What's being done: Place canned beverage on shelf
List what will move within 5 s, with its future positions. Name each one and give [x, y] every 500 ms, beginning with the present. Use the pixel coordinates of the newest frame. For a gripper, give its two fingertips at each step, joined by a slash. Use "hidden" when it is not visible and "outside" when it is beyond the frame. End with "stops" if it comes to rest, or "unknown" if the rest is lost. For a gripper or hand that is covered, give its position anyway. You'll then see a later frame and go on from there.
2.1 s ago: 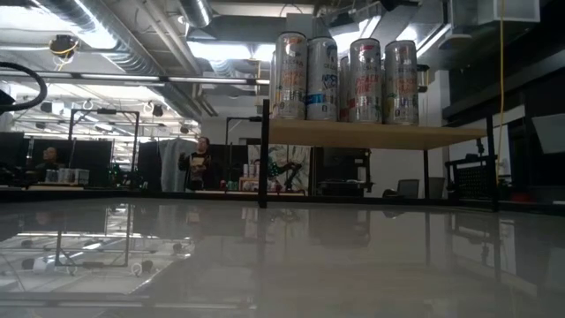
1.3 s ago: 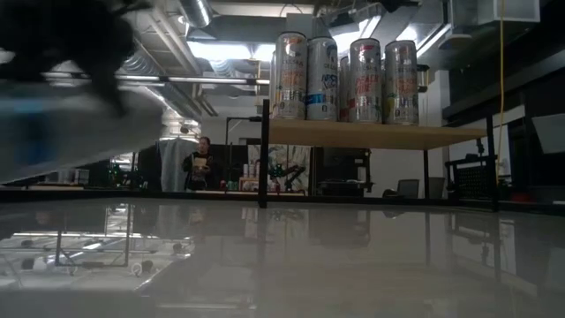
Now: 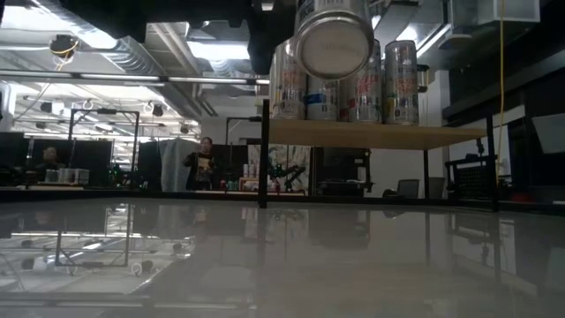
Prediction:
silver and blue Celsius Arctic Vibe can: [332, 26] [332, 26] [330, 26] [330, 24] [332, 28] [344, 39] [368, 58] [367, 90] [366, 124] [366, 148] [364, 148]
robot's left gripper: [341, 8]/outside outside outside outside outside [341, 13]/outside [329, 60]/[343, 1] [324, 75]/[339, 23] [324, 77]/[339, 25] [315, 98]/[328, 54] [314, 99]/[328, 55]
robot's right gripper: outside outside outside outside outside outside outside/[334, 12] [341, 40]/[352, 55] [337, 79]/[356, 89] [335, 118]/[359, 123] [333, 119]/[357, 124]

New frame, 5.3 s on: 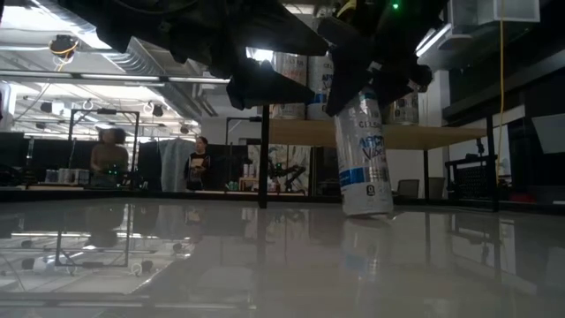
silver and blue Celsius Arctic Vibe can: [362, 148] [364, 149] [367, 149] [369, 149] [369, 149] [369, 149] [369, 149] [369, 149] [369, 149] [369, 149] [388, 120]
robot's left gripper: [314, 99]/[328, 55] [314, 100]/[327, 57] [309, 108]/[322, 67] [309, 108]/[322, 66] [309, 108]/[322, 67] [308, 110]/[322, 70] stops
robot's right gripper: [332, 120]/[359, 126] [329, 121]/[364, 130] [330, 88]/[364, 104] [355, 31]/[365, 58] [397, 17]/[365, 42] [388, 67]/[363, 87] [384, 83]/[359, 99] [375, 101]/[352, 114] [374, 106]/[351, 118] [373, 107]/[352, 117] [375, 87]/[360, 97]

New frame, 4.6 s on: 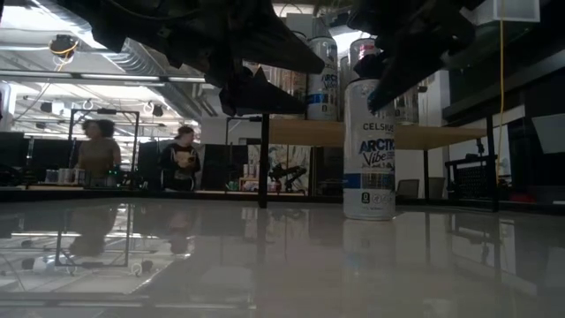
silver and blue Celsius Arctic Vibe can: [369, 149] [393, 113] [449, 19] [456, 29] [463, 38] [447, 65] [431, 88] [423, 93] stops
robot's right gripper: [371, 108]/[353, 117] [383, 71]/[366, 84] outside outside [464, 5]/[453, 13] [440, 42]/[433, 46] [426, 66]/[420, 71] [418, 75]/[413, 81] stops

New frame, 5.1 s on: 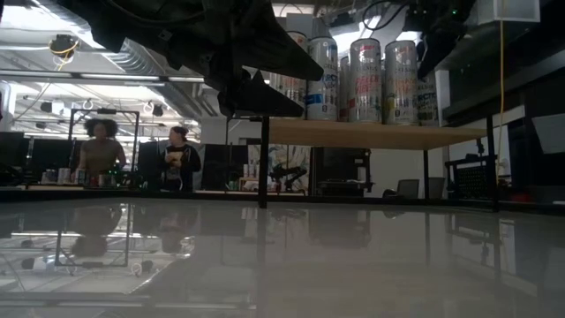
robot's left gripper: [303, 114]/[322, 80] [303, 114]/[322, 80] [303, 114]/[322, 80] [303, 114]/[322, 80] [303, 114]/[322, 80] [303, 114]/[322, 80] [303, 113]/[322, 78] [303, 34]/outside outside outside [160, 49]/[150, 19]
robot's right gripper: [419, 79]/[414, 83] [416, 77]/[413, 83] [415, 77]/[412, 82] [415, 77]/[412, 82] [415, 77]/[412, 82] [416, 77]/[413, 84] [418, 73]/[415, 81] [433, 47]/[430, 53] [458, 1]/[458, 15] outside outside

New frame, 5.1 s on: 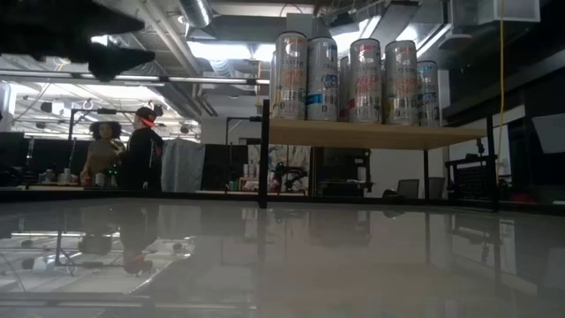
robot's left gripper: [158, 52]/[148, 22] [151, 71]/[141, 47] [154, 81]/[152, 67] [156, 89]/[152, 71] stops
robot's right gripper: outside outside outside outside outside [456, 19]/[438, 53] [457, 43]/[439, 74] [453, 67]/[435, 95] [455, 63]/[430, 96] [457, 66]/[431, 95] [468, 63]/[435, 92]

